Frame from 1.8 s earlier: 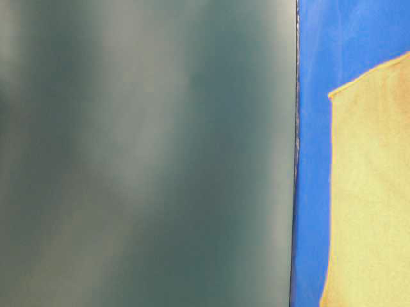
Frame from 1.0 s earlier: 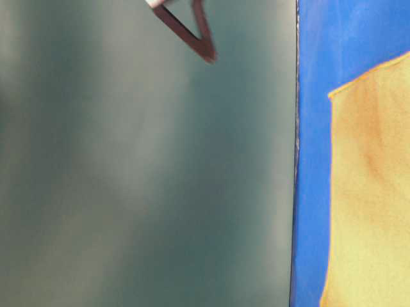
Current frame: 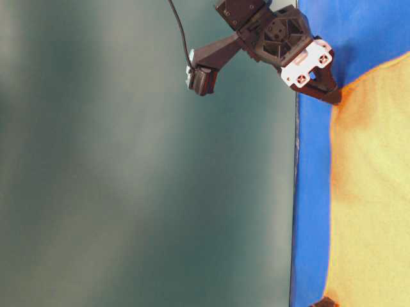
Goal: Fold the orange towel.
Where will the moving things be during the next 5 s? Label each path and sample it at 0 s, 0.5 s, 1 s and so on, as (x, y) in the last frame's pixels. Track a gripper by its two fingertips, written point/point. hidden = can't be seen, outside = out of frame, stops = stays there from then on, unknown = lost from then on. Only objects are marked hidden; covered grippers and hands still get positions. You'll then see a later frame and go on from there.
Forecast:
orange towel: (379, 189) (373, 190) (368, 192) (360, 193) (364, 195) (386, 189) (397, 189) stops
right gripper: (339, 104)/(340, 97) (325, 102)/(326, 97) (311, 101)/(312, 98) (296, 99)/(297, 95) (309, 79)/(312, 75) (350, 60)/(352, 56) (408, 52)/(397, 56) (354, 54)/(336, 65) (335, 71)/(327, 76) (378, 76)/(371, 80) (392, 77)/(387, 80)
left gripper: (338, 304)/(327, 297) (317, 303)/(309, 298) (297, 302)/(292, 300) outside outside outside outside outside outside outside outside

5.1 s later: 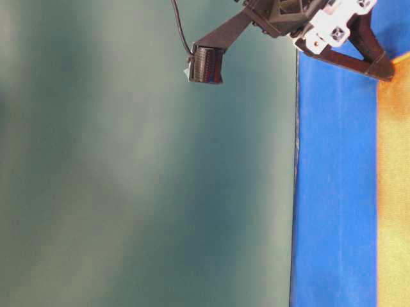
orange towel: (397, 189) (397, 189) (353, 186) (336, 191) (316, 196) (308, 168) (315, 127) (332, 69) (353, 60) (371, 117) (372, 136)
right gripper: (392, 77)/(388, 80) (391, 77)/(388, 79) (285, 74)/(283, 76) (258, 82)/(256, 84) (232, 106)/(229, 107) (212, 154)/(210, 155) (215, 156)/(213, 157) (229, 111)/(227, 113) (246, 107)/(244, 109) (261, 148)/(259, 150) (256, 137)/(253, 138)
left gripper: outside outside outside outside outside (225, 178)/(217, 174) (223, 99)/(215, 95) (255, 38)/(247, 37) (305, 35)/(296, 33) (370, 99)/(350, 96) (367, 127)/(333, 125)

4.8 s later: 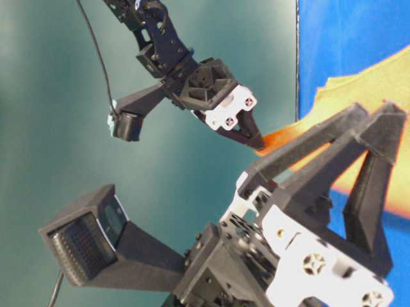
orange towel: (372, 134) (372, 139) (373, 142) (373, 142) (373, 142) (373, 142) (372, 143) (368, 145) (365, 146) (359, 147) (350, 146)
right gripper: (263, 147)/(261, 149) (242, 119)/(239, 119) (223, 80)/(222, 78) (215, 16)/(223, 10) (218, 29)/(225, 24) (248, 66)/(251, 62) (299, 94)/(301, 90) (305, 97)/(307, 93) (311, 100)/(313, 96) (308, 96)/(310, 93) (300, 87)/(302, 83)
left gripper: (397, 106)/(359, 106) (312, 166)/(284, 158) (236, 231)/(219, 219) (207, 299)/(199, 295) (213, 277)/(205, 273) (244, 220)/(237, 217) (292, 187)/(286, 185) (298, 190)/(294, 187) (305, 192)/(301, 190) (299, 199)/(295, 197) (285, 208)/(280, 206)

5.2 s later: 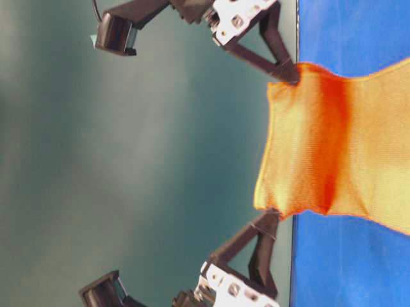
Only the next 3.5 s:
orange towel: (346, 146) (376, 144) (388, 144) stops
right gripper: (296, 83)/(299, 79) (362, 80)/(365, 76) (389, 76)/(359, 76) (312, 57)/(297, 63) (214, 4)/(217, 2) outside outside outside
left gripper: (279, 212)/(273, 210) (370, 228)/(364, 225) (395, 239)/(372, 234) (334, 255)/(303, 239) outside outside outside outside

